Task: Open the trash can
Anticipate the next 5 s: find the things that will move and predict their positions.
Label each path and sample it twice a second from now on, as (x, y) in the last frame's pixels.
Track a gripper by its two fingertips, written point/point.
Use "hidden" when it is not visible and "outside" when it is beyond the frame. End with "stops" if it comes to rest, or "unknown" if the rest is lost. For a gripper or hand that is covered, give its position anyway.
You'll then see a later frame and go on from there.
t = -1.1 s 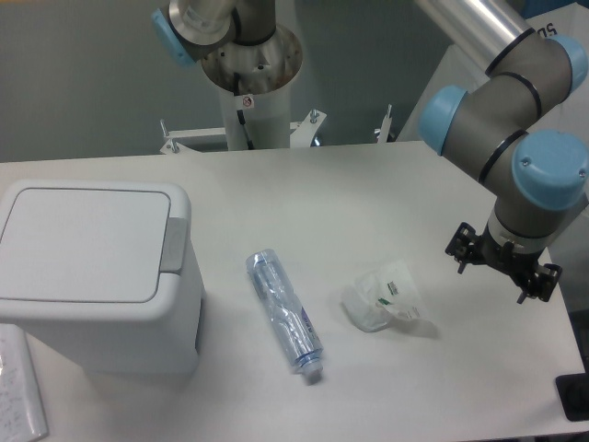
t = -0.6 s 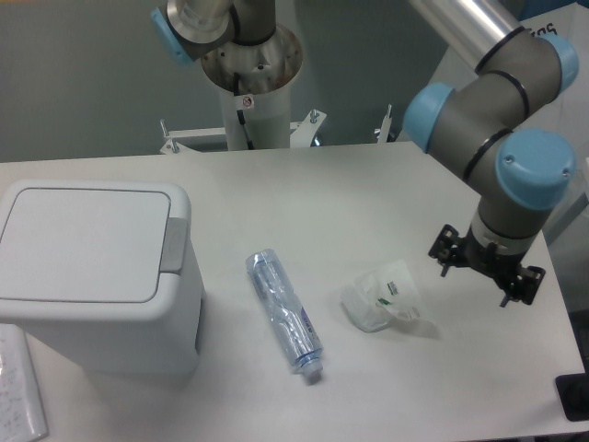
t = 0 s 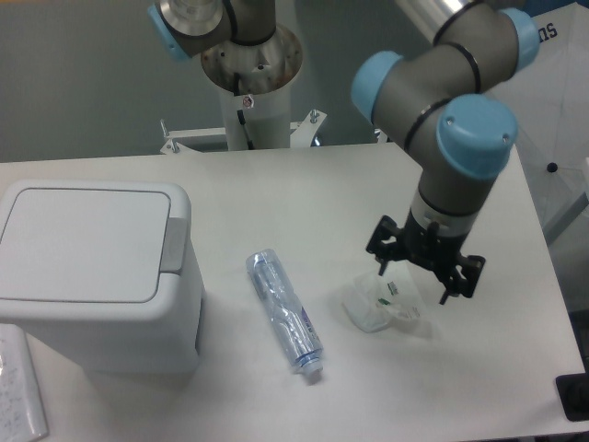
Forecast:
gripper: (445, 297)/(388, 272) (398, 279)/(338, 258) (334, 257)/(272, 237) (316, 256)/(252, 235) (267, 267)/(204, 239) (255, 280)/(193, 251) (253, 283)/(192, 255) (254, 286)/(194, 258) (255, 289)/(195, 261) (255, 288)/(195, 260) (292, 295)/(229, 269)

